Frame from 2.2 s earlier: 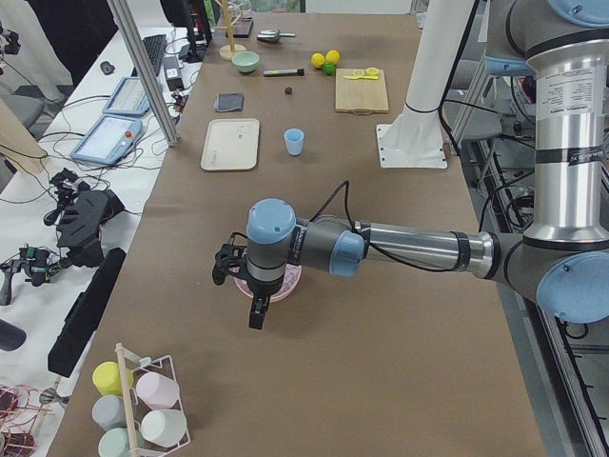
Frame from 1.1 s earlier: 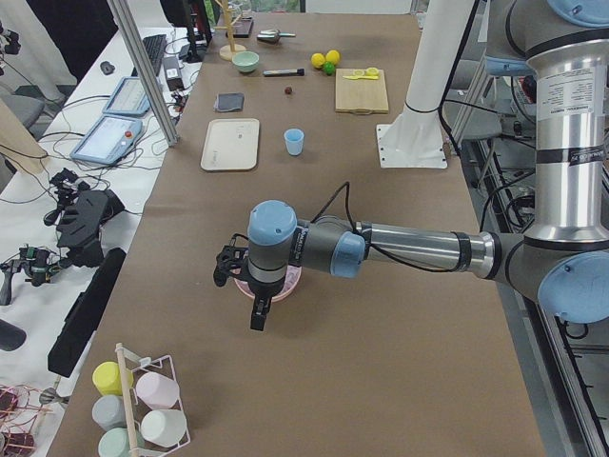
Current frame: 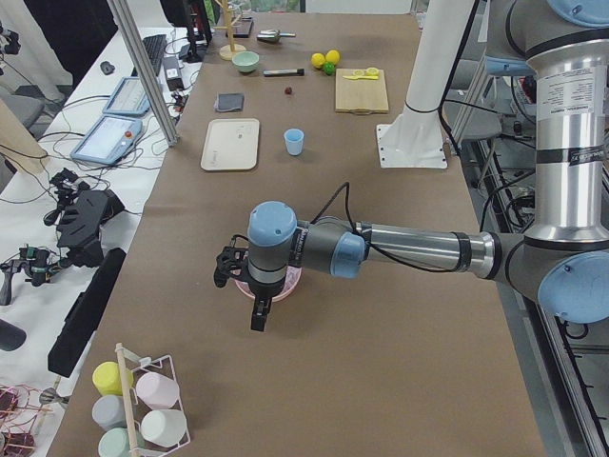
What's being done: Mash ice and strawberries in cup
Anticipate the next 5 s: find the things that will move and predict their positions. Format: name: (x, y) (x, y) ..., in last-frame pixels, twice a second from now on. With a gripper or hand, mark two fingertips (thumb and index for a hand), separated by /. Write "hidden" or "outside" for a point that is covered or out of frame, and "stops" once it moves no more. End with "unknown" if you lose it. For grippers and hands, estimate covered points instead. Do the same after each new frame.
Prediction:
robot's left gripper: (259, 326)/(268, 294) (260, 328)/(269, 295) (263, 329)/(271, 296) (262, 319)/(271, 286) (260, 321)/(270, 288) (256, 322)/(267, 290) (252, 320)/(264, 288) (251, 297)/(259, 265) (256, 273)/(262, 244) (252, 272)/(258, 244) (253, 278)/(259, 251)

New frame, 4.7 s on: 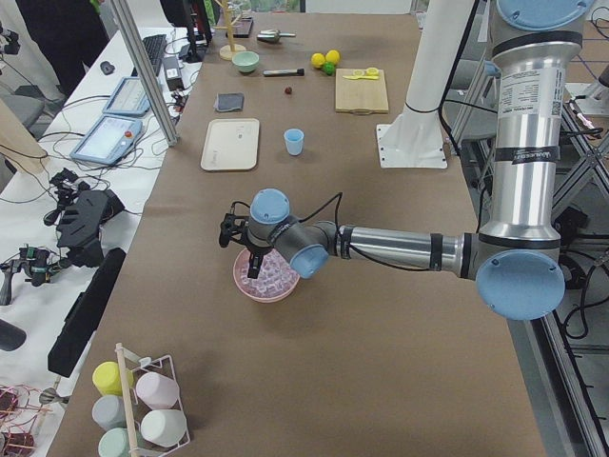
clear ice cube: (259, 288) (259, 288) (259, 288) (259, 288) (259, 288) (259, 284) (256, 278) (251, 272) (251, 228) (255, 172) (267, 153)
robot's left gripper: (252, 275)/(259, 247) (255, 283)/(261, 256) (257, 286)/(263, 260) (261, 286)/(267, 259) (260, 286)/(267, 260) (261, 278)/(265, 266) (261, 272)/(265, 259) (251, 264)/(255, 251) (242, 227)/(245, 213) (257, 177)/(258, 165) (277, 141)/(278, 131)

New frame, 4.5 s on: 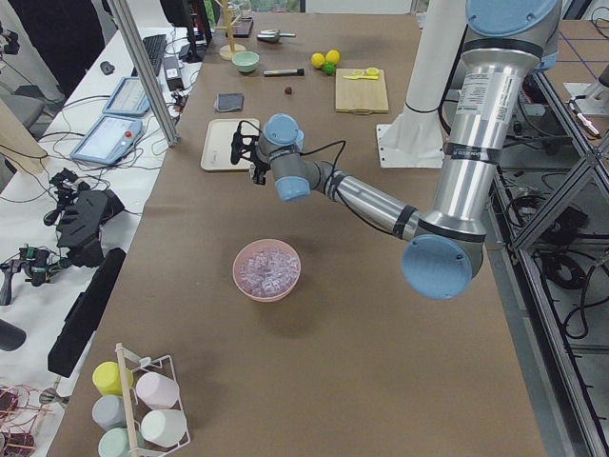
clear ice cube: (254, 173) (266, 154) (278, 135) (286, 126) (291, 127) hidden hidden hidden hidden hidden hidden
robot's left gripper: (255, 179)/(257, 167) (276, 143)/(277, 132) (284, 133)/(284, 123) (292, 133)/(293, 123) (295, 135)/(295, 126) (297, 139)/(298, 120) (290, 136)/(291, 117) (271, 146)/(275, 127) (250, 190)/(260, 169) (253, 242)/(263, 218) (256, 274)/(264, 247)

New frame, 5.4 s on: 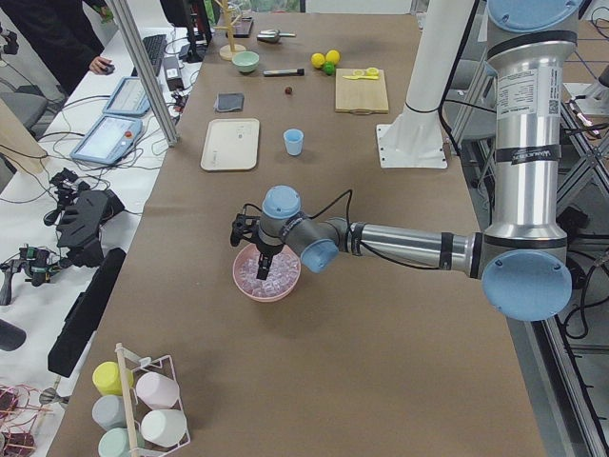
clear ice cube: (273, 288) (273, 288) (273, 288) (273, 288) (273, 288) (273, 288) (273, 288) (274, 287) (274, 287) (267, 281) (258, 259)
hand on the right: outside outside (136, 25)/(141, 27) (137, 25)/(142, 26) (138, 26)/(143, 26) (142, 25)/(150, 25) stops
robot's left gripper: (261, 276)/(267, 250) (266, 280)/(272, 255) (268, 285)/(273, 262) (269, 288)/(274, 265) (270, 289)/(275, 267) (273, 290)/(277, 271) (273, 286)/(276, 272) (273, 287)/(276, 273) (274, 285)/(276, 276) (270, 279)/(272, 270) (251, 258)/(253, 249)

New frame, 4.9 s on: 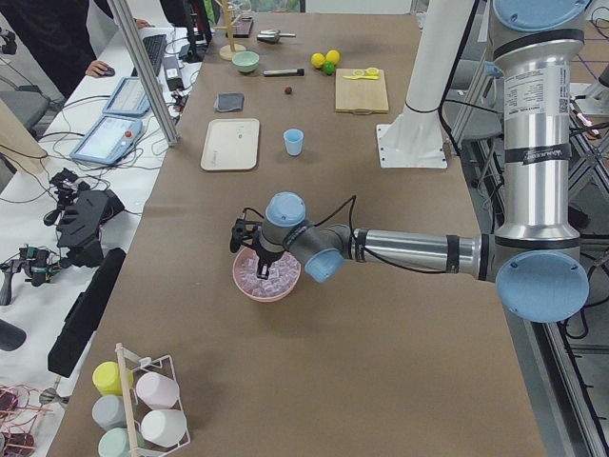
clear ice cube: (262, 276) (245, 202) (263, 155) (281, 134) hidden hidden hidden hidden hidden hidden hidden
robot's left gripper: (256, 268)/(258, 259) (241, 204)/(242, 195) (260, 155)/(261, 147) (284, 131)/(285, 125) (290, 136)/(291, 129) (293, 136)/(294, 129) (287, 137)/(289, 117) (264, 130)/(266, 108) (237, 142)/(240, 120) (206, 180)/(211, 157) (192, 200)/(198, 175)
robot's right gripper: (303, 2)/outside (303, 3)/outside (303, 4)/outside (303, 4)/outside (303, 4)/outside (303, 4)/outside (300, 3)/outside (287, 5)/outside (282, 24)/(274, 14) (284, 53)/(275, 46) (286, 75)/(279, 66)

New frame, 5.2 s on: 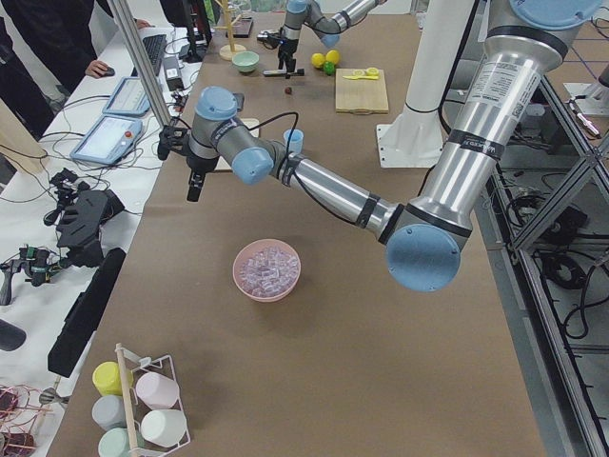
red strawberry: (288, 90) (288, 90) (288, 90) (288, 90) (286, 89) (281, 94) (276, 101) (283, 112) (292, 123) (298, 130) hidden
robot's right gripper: (287, 80)/(280, 72) (291, 89)/(285, 80) (294, 93)/(288, 85) (290, 96)/(287, 92) (283, 91)/(281, 88) (271, 92)/(269, 90) (277, 108)/(275, 105) (290, 123)/(288, 120) (299, 132)/(297, 129) (297, 135)/(294, 131) (295, 135)/(292, 131)

